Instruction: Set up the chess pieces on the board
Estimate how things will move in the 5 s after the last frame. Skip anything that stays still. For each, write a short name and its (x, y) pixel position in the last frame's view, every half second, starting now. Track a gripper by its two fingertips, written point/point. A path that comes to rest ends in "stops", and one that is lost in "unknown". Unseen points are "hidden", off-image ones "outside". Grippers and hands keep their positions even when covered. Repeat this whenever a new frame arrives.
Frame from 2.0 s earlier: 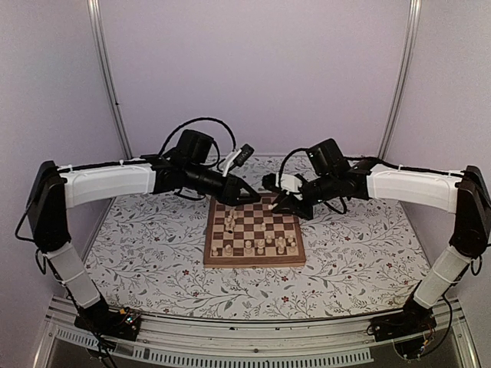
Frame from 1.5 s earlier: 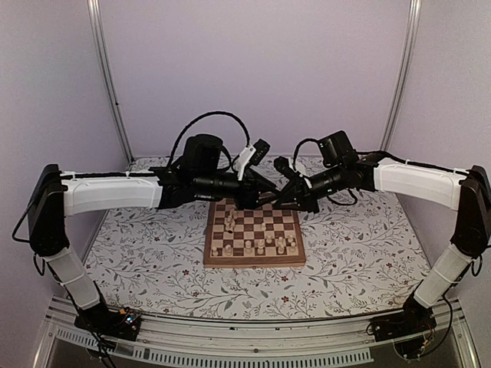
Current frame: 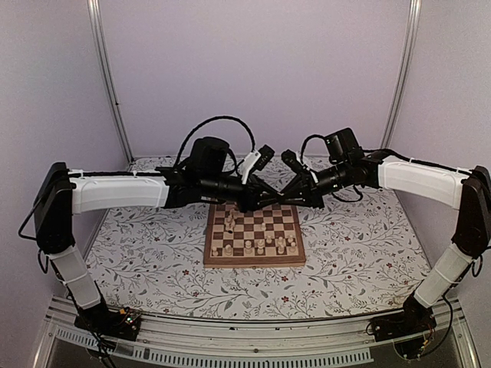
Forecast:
light wooden pawn: (280, 195) (277, 200) (259, 214) (259, 229) (260, 241) stops
light wooden pawn: (263, 226) (263, 226) (263, 226) (263, 226) (263, 226) (263, 226) (263, 226) (263, 226) (261, 226) (251, 228) (249, 237)
robot's left gripper: (278, 196)/(281, 199) (273, 193)/(275, 195) (253, 217)/(255, 218) (256, 231)/(258, 232) (258, 237)/(260, 239) (258, 235)/(263, 239) (260, 219)/(269, 225) (260, 221)/(268, 226) (264, 223)/(266, 224) (252, 225)/(254, 227) (250, 236)/(253, 238)
robot's right gripper: (280, 201)/(280, 198) (287, 207)/(287, 189) (309, 202)/(312, 184) (308, 207)/(312, 189) (308, 208)/(311, 190) (309, 209)/(312, 191) (308, 210)/(311, 192) (309, 210)/(311, 192) stops

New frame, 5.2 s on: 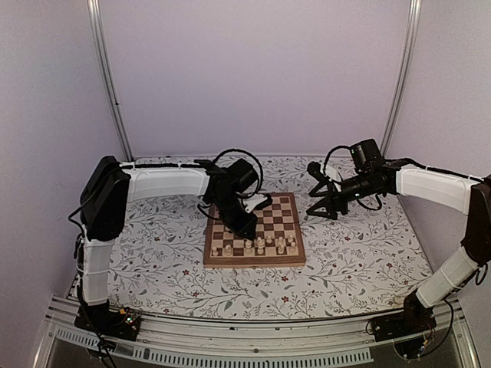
light wooden chess piece: hidden hidden (234, 216) (234, 216) (234, 216) (236, 214) (240, 212) (239, 222) (237, 230) stops
robot's left gripper: (250, 237)/(254, 239) (247, 228)/(255, 233) (227, 202)/(237, 207) (229, 211)/(236, 214) (234, 211)/(239, 214) (237, 210)/(239, 211) (243, 207)/(245, 208) (242, 232)/(244, 233) (241, 227)/(244, 228) (195, 185)/(209, 190) (163, 196)/(180, 197)

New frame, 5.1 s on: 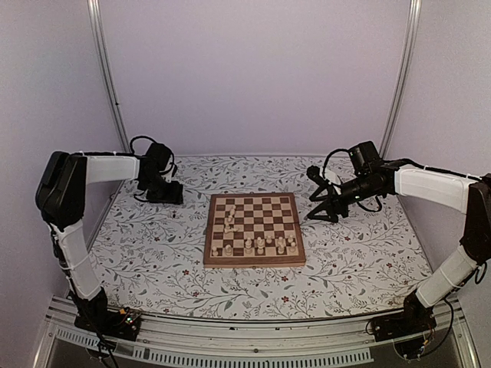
robot's left gripper: (165, 201)/(181, 202) (169, 214)/(184, 214) (173, 221)/(187, 220) (188, 229)/(202, 229) (187, 222)/(200, 221) (197, 218)/(207, 216) (195, 221)/(207, 220) (175, 195)/(192, 196) (175, 206)/(191, 208) (179, 207)/(192, 208) (182, 208)/(193, 210)
robot's right gripper: (309, 217)/(311, 200) (308, 218)/(311, 201) (308, 218)/(310, 202) (308, 221)/(310, 205) (308, 221)/(310, 205) (308, 221)/(310, 206) (308, 223)/(310, 208) (307, 225)/(308, 210) stops

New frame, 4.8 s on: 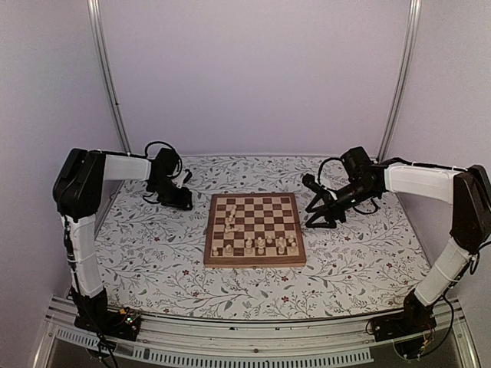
robot's left gripper: (180, 207)/(192, 209) (186, 217)/(199, 221) (187, 216)/(200, 220) (195, 213)/(207, 214) (196, 214)/(205, 214) (193, 218)/(202, 218) (194, 216)/(201, 216) (194, 217)/(197, 217) (212, 194)/(215, 195) (238, 203)/(241, 205) (247, 199)/(250, 202)
robot's right gripper: (307, 225)/(307, 211) (307, 226)/(307, 212) (306, 227)/(306, 214) (306, 227)/(306, 215) (306, 228)/(306, 215) (306, 228)/(306, 216) (306, 228)/(306, 216) (303, 216)/(304, 204) (277, 191)/(277, 179) (254, 194)/(254, 189) (251, 201)/(251, 199)

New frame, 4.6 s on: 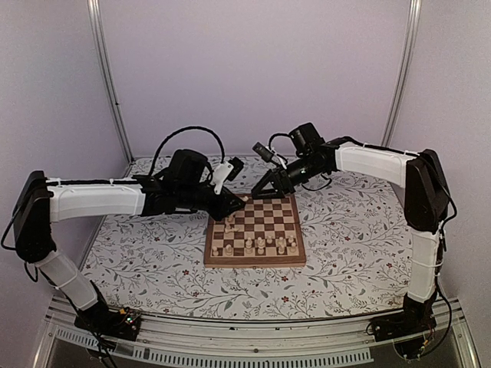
light wooden pawn: (245, 199) (249, 197) (250, 197) (250, 196) (250, 196) (252, 199) (258, 207) (263, 214) (267, 221) (266, 224) (266, 225)
robot's left gripper: (241, 203)/(244, 205) (247, 200)/(250, 202) (248, 201)/(251, 203) (250, 204)/(252, 206) (250, 204)/(252, 206) (248, 203)/(250, 205) (234, 191)/(256, 210) (195, 164)/(223, 179) (200, 177)/(224, 189) (209, 184)/(228, 194) (251, 207)/(259, 212)
robot's right gripper: (253, 198)/(253, 194) (251, 202)/(251, 201) (251, 201)/(251, 201) (250, 199)/(250, 199) (249, 198)/(249, 197) (250, 199)/(250, 199) (254, 201)/(254, 200) (267, 197)/(268, 195) (265, 222)/(266, 220) (264, 216)/(268, 207) (321, 180)/(325, 173)

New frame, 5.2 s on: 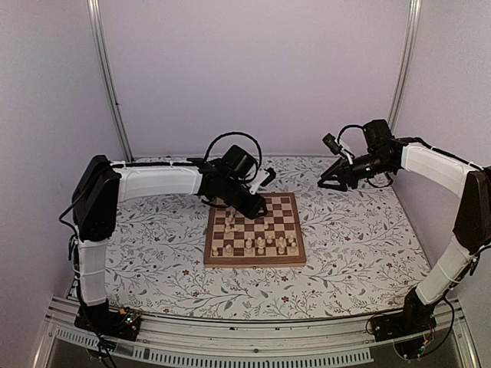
light wooden pawn: (266, 225) (266, 225) (266, 225) (260, 223) (243, 230) (241, 235) (239, 241) stops
robot's left gripper: (258, 209)/(265, 213) (263, 217)/(270, 222) (264, 222)/(267, 224) (259, 219)/(261, 220) (243, 225)/(244, 227) (240, 231)/(242, 232) (240, 237)/(242, 239) (239, 238)/(242, 240) (235, 231)/(243, 237) (229, 214)/(237, 220) (224, 219)/(230, 223)

